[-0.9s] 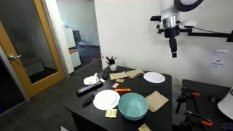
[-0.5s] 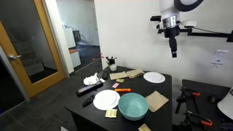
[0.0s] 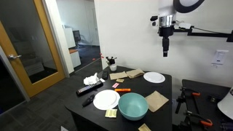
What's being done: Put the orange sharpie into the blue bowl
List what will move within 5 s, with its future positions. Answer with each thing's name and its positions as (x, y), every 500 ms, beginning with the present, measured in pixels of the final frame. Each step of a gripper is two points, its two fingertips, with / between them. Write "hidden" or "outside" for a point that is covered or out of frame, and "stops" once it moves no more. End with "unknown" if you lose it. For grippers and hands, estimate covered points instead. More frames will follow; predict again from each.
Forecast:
gripper: (164, 52)/(165, 56) (146, 55)/(145, 59) (133, 62)/(131, 67) (126, 70)/(125, 76) (125, 75)/(125, 82) (125, 78)/(127, 85) (125, 82)/(128, 89) (125, 84)/(128, 92) (124, 86)/(127, 93) (124, 88)/(125, 91) (124, 88)/(124, 90)

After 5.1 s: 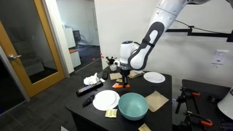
orange sharpie marker: (122, 86) (123, 77) (124, 67) (131, 69) (136, 76) (135, 84) (134, 93) (132, 99) (134, 109) stops
gripper: (124, 86)/(124, 87) (124, 70)/(124, 72) (126, 65)/(126, 66) (132, 68)/(133, 70) (138, 75)/(139, 77) (136, 83)/(138, 85) (136, 92)/(137, 95) (134, 96)/(135, 99) (131, 96)/(134, 101) (127, 84)/(131, 94) (125, 69)/(128, 77)

